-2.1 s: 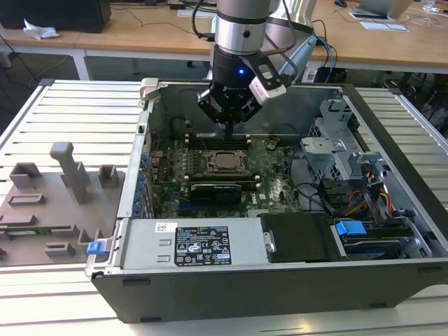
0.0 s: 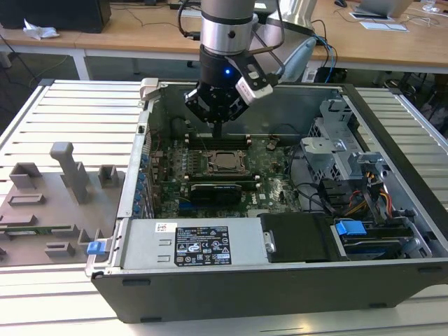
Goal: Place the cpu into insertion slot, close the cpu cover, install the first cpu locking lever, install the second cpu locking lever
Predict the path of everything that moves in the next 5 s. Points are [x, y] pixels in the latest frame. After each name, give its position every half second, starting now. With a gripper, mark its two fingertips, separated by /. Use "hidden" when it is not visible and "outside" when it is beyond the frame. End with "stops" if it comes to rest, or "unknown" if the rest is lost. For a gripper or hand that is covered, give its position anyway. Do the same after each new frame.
gripper: [217, 137]/[217, 137] [212, 137]/[212, 137] [209, 137]/[209, 137] [207, 137]/[206, 137] [203, 137]/[202, 137] [199, 137]/[198, 137] [197, 136]/[197, 136] [195, 133]/[195, 133] [191, 132]/[190, 132] stops

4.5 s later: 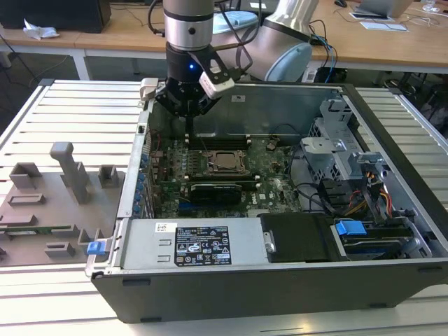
metal cpu locking lever: [202, 141] [202, 141] [202, 141] [202, 141] [205, 141] [208, 140] [213, 142] [221, 144] stops
gripper: [190, 131]/[189, 131] [190, 131]/[189, 131] [190, 131]/[189, 131] [192, 132]/[192, 132] [197, 132]/[197, 132] [203, 132]/[203, 132] [208, 133]/[207, 133] stops

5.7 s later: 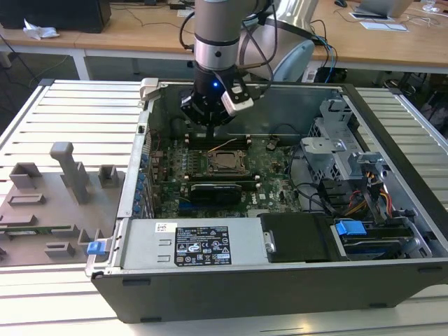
gripper: [210, 139]/[210, 139] [216, 142]/[215, 142] [221, 143]/[221, 143] [228, 146]/[228, 146] [230, 149]/[230, 149] [230, 151]/[230, 151] [230, 150]/[230, 150] [230, 148]/[230, 148] [232, 149]/[232, 149] stops

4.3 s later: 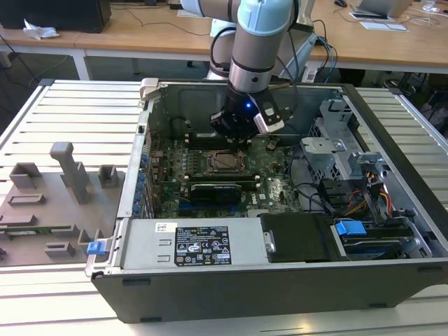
gripper: [234, 150]/[234, 150] [234, 152]/[234, 152] [227, 152]/[227, 152] [226, 149]/[226, 149] [226, 146]/[225, 146] [226, 145]/[225, 145] [227, 145]/[227, 145] [230, 145]/[229, 145] [232, 146]/[231, 146] stops

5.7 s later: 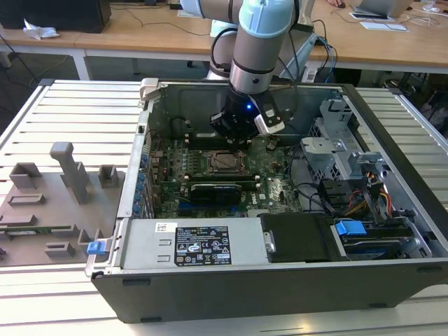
gripper: [233, 150]/[233, 150] [234, 146]/[234, 146] [235, 155]/[234, 155] [235, 161]/[235, 161] [236, 155]/[235, 155] [236, 151]/[236, 151] [237, 148]/[236, 148] [237, 143]/[237, 143] [238, 139]/[238, 139] stops

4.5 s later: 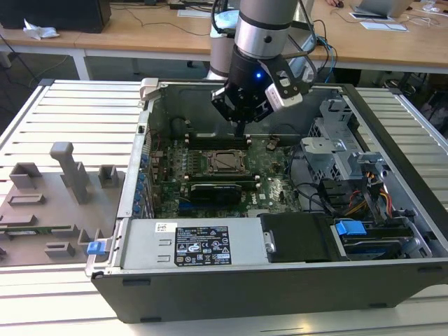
gripper: [238, 136]/[238, 136] [238, 135]/[238, 135] [238, 135]/[238, 135] [238, 136]/[238, 136] [239, 138]/[239, 138] [240, 143]/[239, 143] [240, 146]/[240, 146] [241, 150]/[241, 150] [240, 148]/[240, 148] [240, 150]/[240, 150] [239, 153]/[239, 153]

